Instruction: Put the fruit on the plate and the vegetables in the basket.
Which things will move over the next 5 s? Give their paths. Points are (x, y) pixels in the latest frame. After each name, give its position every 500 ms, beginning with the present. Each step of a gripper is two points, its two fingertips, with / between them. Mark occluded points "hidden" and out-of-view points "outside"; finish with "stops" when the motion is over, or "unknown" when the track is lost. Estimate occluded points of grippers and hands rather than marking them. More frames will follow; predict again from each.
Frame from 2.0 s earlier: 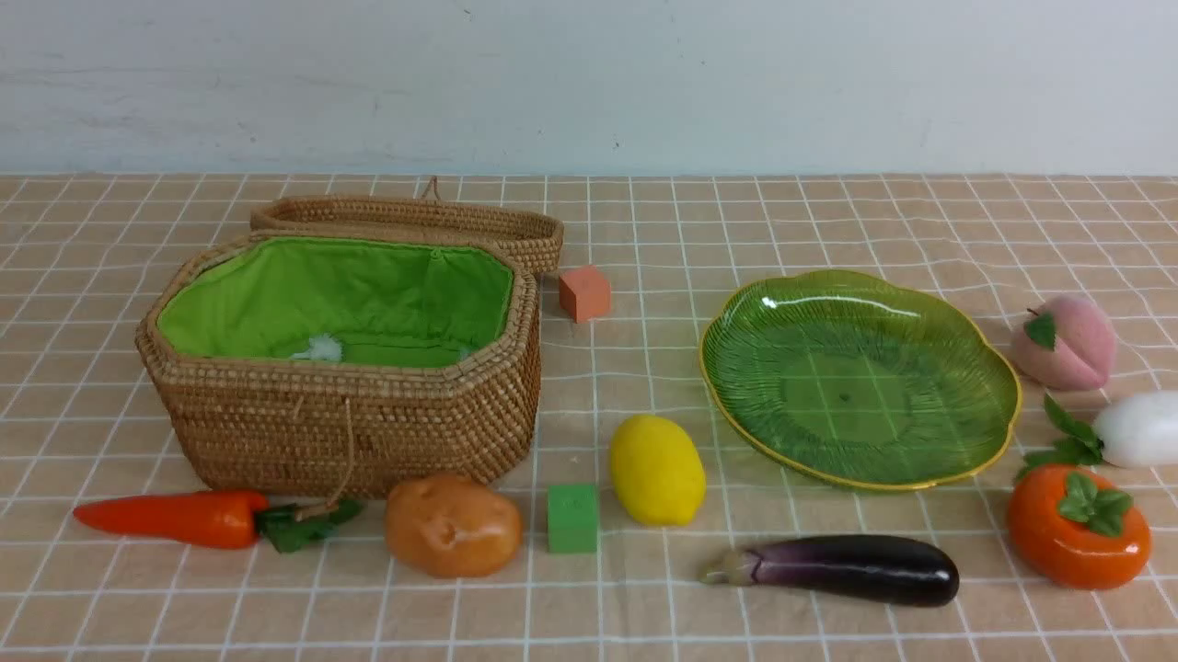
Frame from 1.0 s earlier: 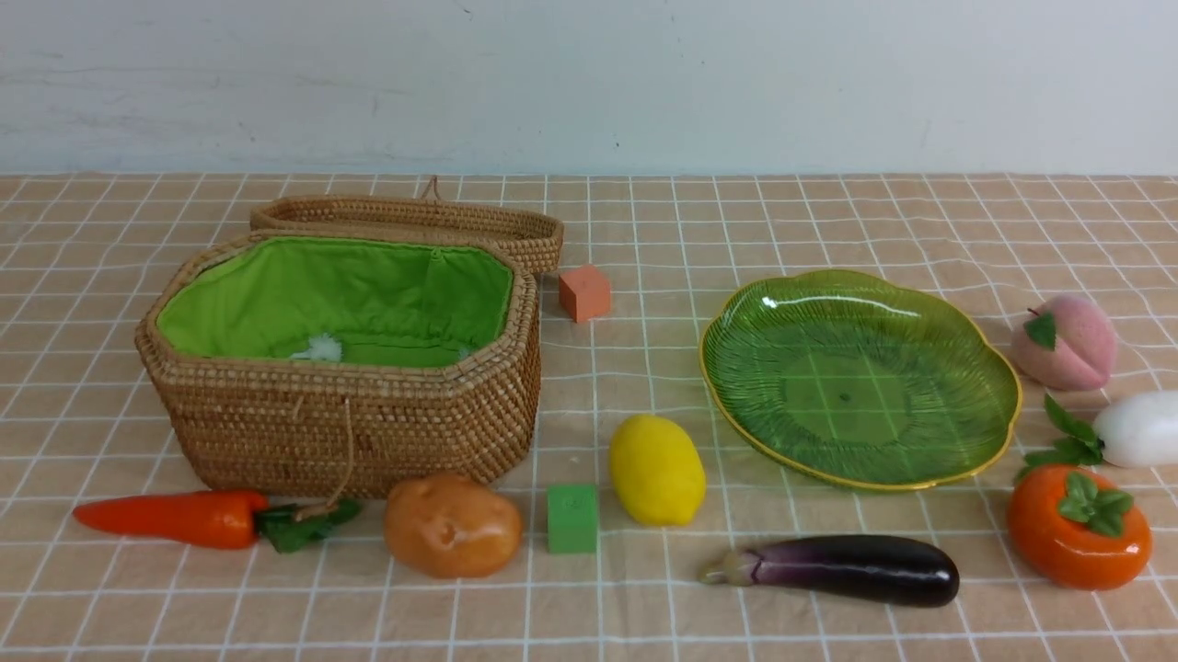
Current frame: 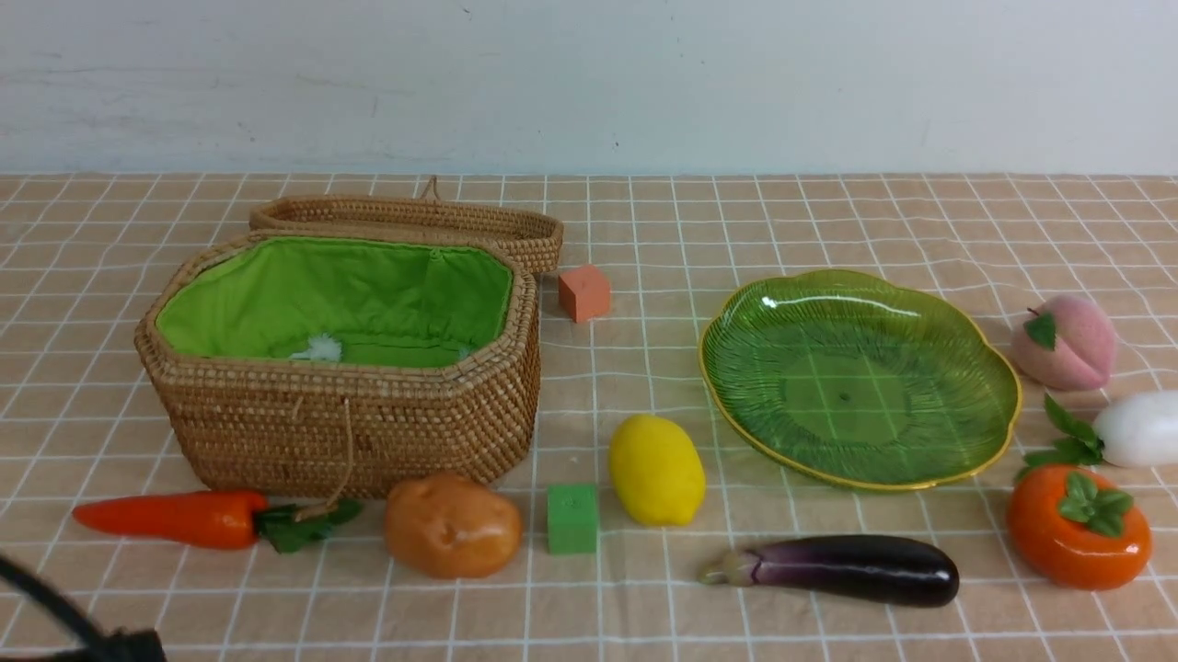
orange carrot with leaves: (210, 520) (210, 520) (210, 520) (210, 520) (210, 520) (210, 521) (213, 513) (227, 450) (242, 387) (271, 320) (353, 235)
robot's left gripper: (137, 648)/(137, 648) outside (210, 606)/(210, 606) (67, 517)/(67, 517) (58, 481)/(75, 536) (105, 480)/(105, 553) (117, 507)/(115, 561) (113, 549)/(104, 583) (86, 564)/(74, 601) (174, 291)/(180, 336) (250, 256)/(257, 292)
robot's right gripper: outside outside outside outside outside outside outside outside outside outside (1172, 496)/outside

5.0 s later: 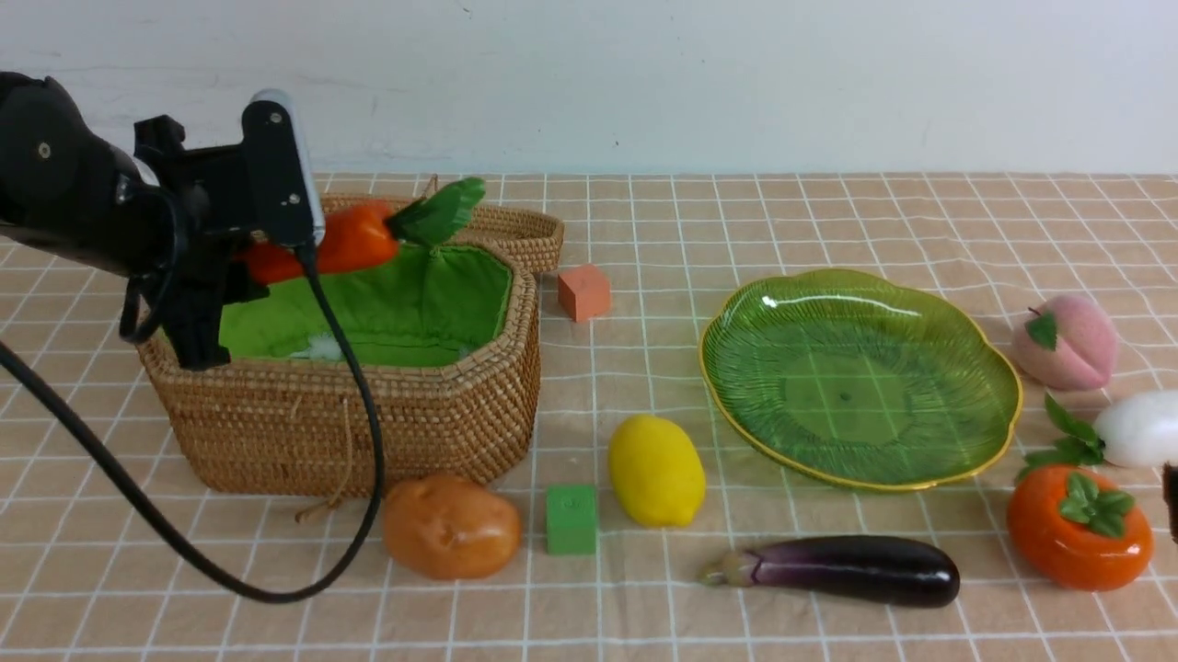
brown potato: (453, 526) (453, 526) (453, 526) (453, 526) (431, 537) (397, 554) (389, 562) (392, 566) (394, 568) (393, 567) (409, 579)
robot's left gripper: (250, 256)/(257, 292) (240, 249)/(279, 330) (378, 456)/(378, 456) (500, 494)/(487, 594) (505, 504)/(491, 586) (466, 545)/(459, 622) (453, 528)/(458, 616) (400, 517)/(369, 606) (425, 507)/(387, 592) (436, 530)/(393, 612) (442, 546)/(404, 626)
robot's right gripper: (1172, 496)/outside (1174, 439)/outside (1176, 525)/outside outside outside outside outside outside outside stops

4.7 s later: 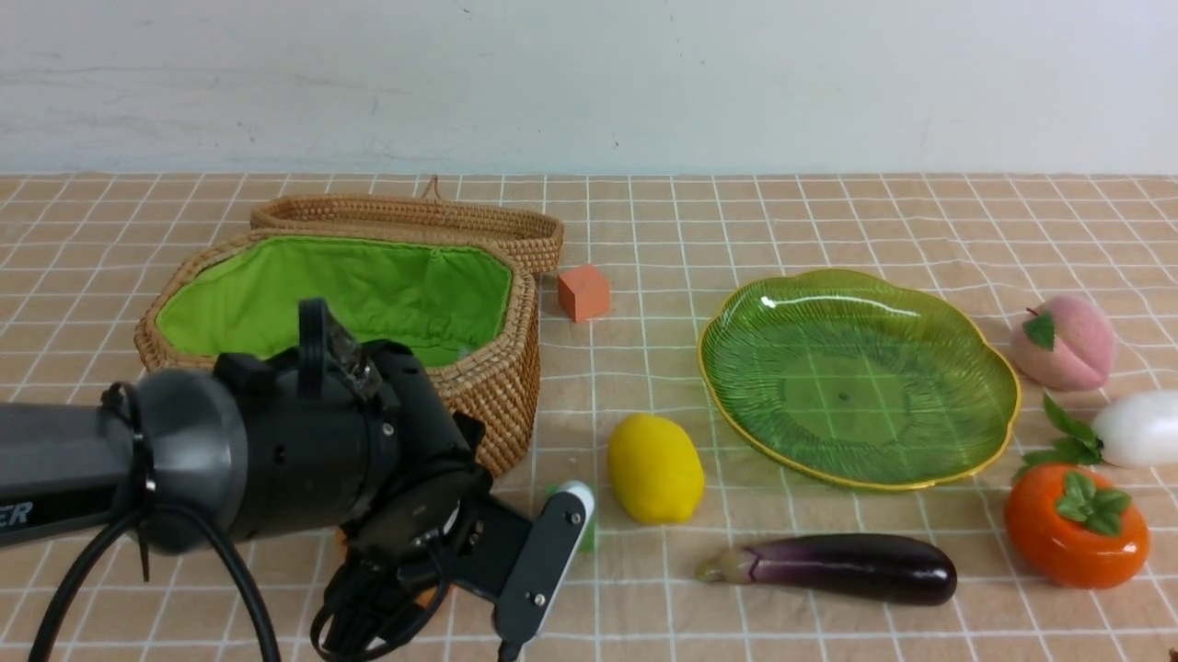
brown potato: (392, 565) (424, 591) (456, 618) (460, 630) (460, 639) (460, 648) (411, 504) (354, 337) (329, 309) (320, 344) (320, 349)
robot's left gripper: (436, 534)/(392, 614) (440, 558)/(404, 641) (493, 590)/outside (517, 606)/outside (502, 601)/outside (492, 617)/outside (471, 473)/(506, 568) (370, 203)/(405, 293) (354, 210)/(398, 304) (434, 421)/(452, 432) (641, 454)/(686, 475)

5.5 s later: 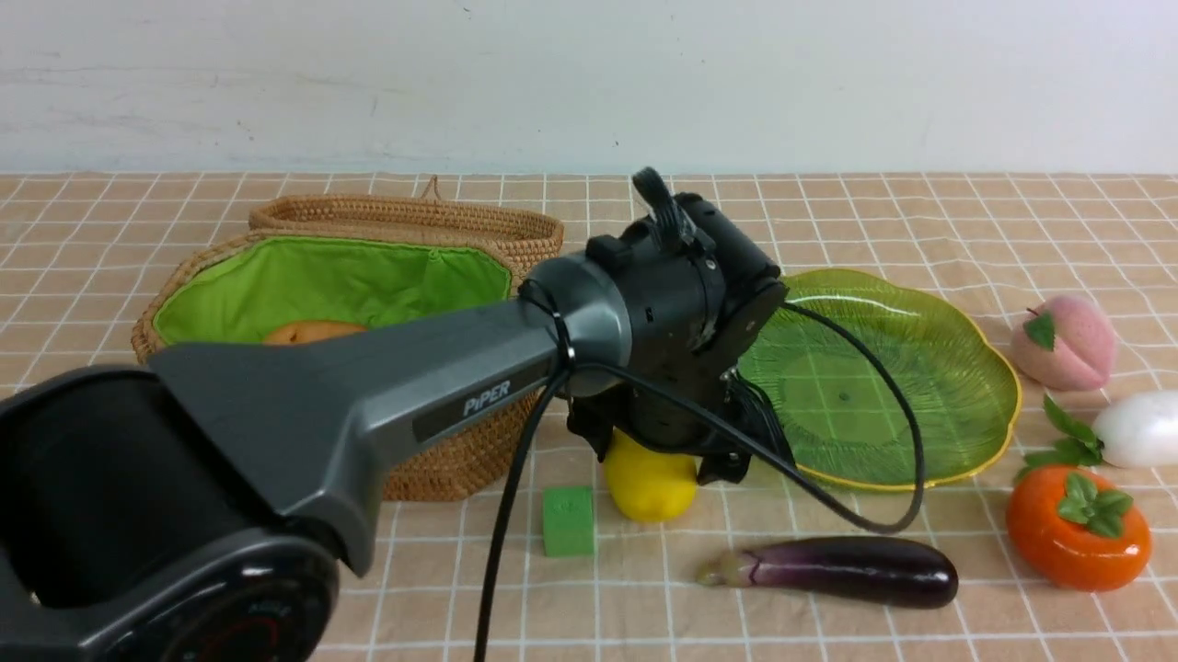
yellow lemon: (652, 469) (681, 447) (826, 364) (870, 375) (914, 385) (935, 387) (942, 386) (946, 386) stops
purple eggplant: (839, 568) (839, 568) (839, 568) (839, 568) (839, 568) (839, 568) (839, 570) (837, 574) (627, 375) (417, 176) (373, 295)
robot's left gripper: (611, 443)/(701, 469) (641, 426)/(723, 453) (806, 321)/(885, 359) (802, 320)/(885, 367) (742, 211)/(756, 216) (475, 370)/(475, 370) (234, 565)/(234, 565) (243, 566)/(243, 566) (234, 552)/(234, 552) (57, 416)/(57, 416) (56, 410)/(56, 410)
robot's right gripper: outside outside outside outside outside (996, 520)/(1031, 495) (850, 612)/(874, 546) (828, 614)/(840, 544) (823, 634)/(836, 585) (437, 188)/(479, 142) (336, 307)/(400, 234)

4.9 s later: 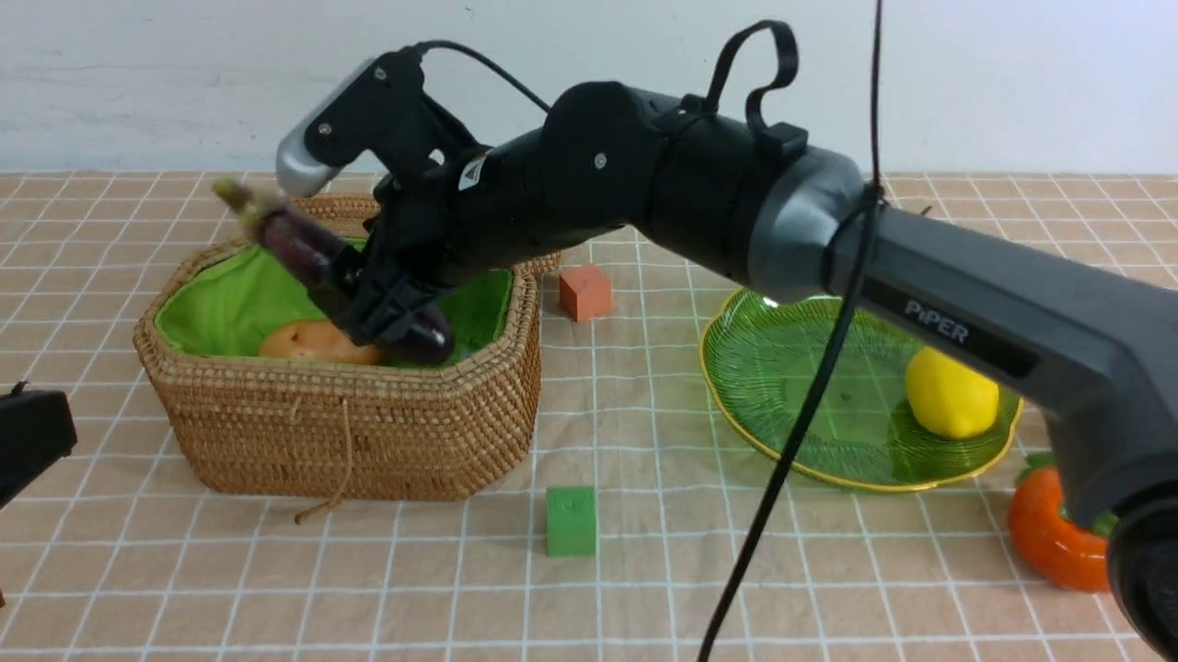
purple eggplant: (342, 278) (439, 337) (420, 351) stops
orange persimmon: (1079, 528) (1079, 528) (1079, 528) (1078, 531) (1076, 556) (1052, 546) (846, 323) (816, 350) (852, 386) (867, 397) (851, 385)
robot's left gripper: (53, 412)/(53, 412) (211, 482)/(211, 482) (281, 568)/(281, 568) (282, 574)/(282, 574) (283, 593)/(283, 593) (283, 591)/(283, 591) (407, 451)/(407, 451) (414, 393)/(414, 393) (412, 397)/(412, 397) (410, 397)/(410, 397) (408, 414)/(408, 414)
robot's right gripper: (330, 291)/(380, 232) (675, 187)/(711, 159) outside (1056, 491)/(1146, 505) (1031, 550)/(1114, 569) (1044, 564)/(1112, 584) (804, 307)/(863, 307) (782, 327)/(857, 319) (1090, 288)/(1135, 295) (1122, 364)/outside outside

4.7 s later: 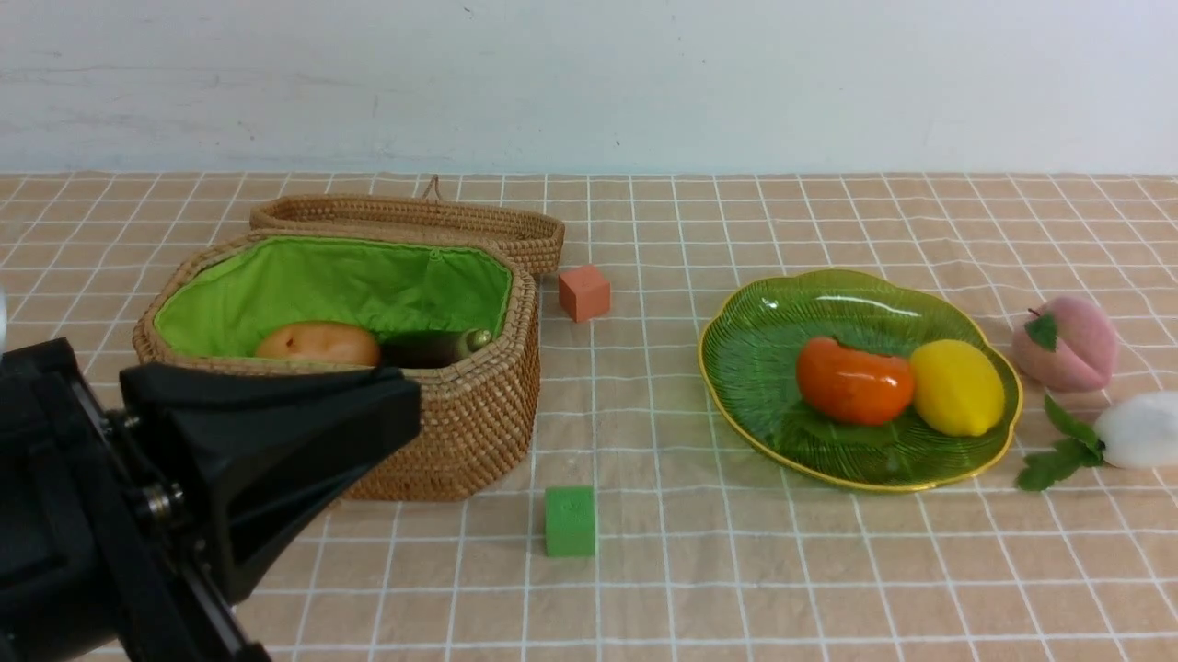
white radish with leaves: (1123, 434) (1143, 455) (1163, 471) (1052, 286) (615, 178) (338, 279) (328, 360) stops
pink peach: (1066, 344) (1066, 344) (1066, 344) (1066, 344) hidden (1066, 344) (1066, 344) (1066, 344) (1067, 346) (1063, 349) (1008, 267)
robot's left gripper: (408, 401)/(408, 401) (409, 417)/(409, 417) (409, 417)/(409, 417) (378, 422)/(378, 422) (152, 389)/(152, 389) (95, 396)/(95, 396) (300, 408)/(300, 408) (406, 462)/(406, 462) (419, 469)/(419, 469) stops
robot's right gripper: outside (1167, 394)/outside (1152, 445)/outside (1150, 329)/outside (429, 129)/(488, 78) (295, 252)/(357, 174) (783, 60)/(804, 45) (1164, 273)/outside (1049, 294)/(1133, 328) (1037, 324)/(1113, 356) (1046, 282)/(1126, 304)

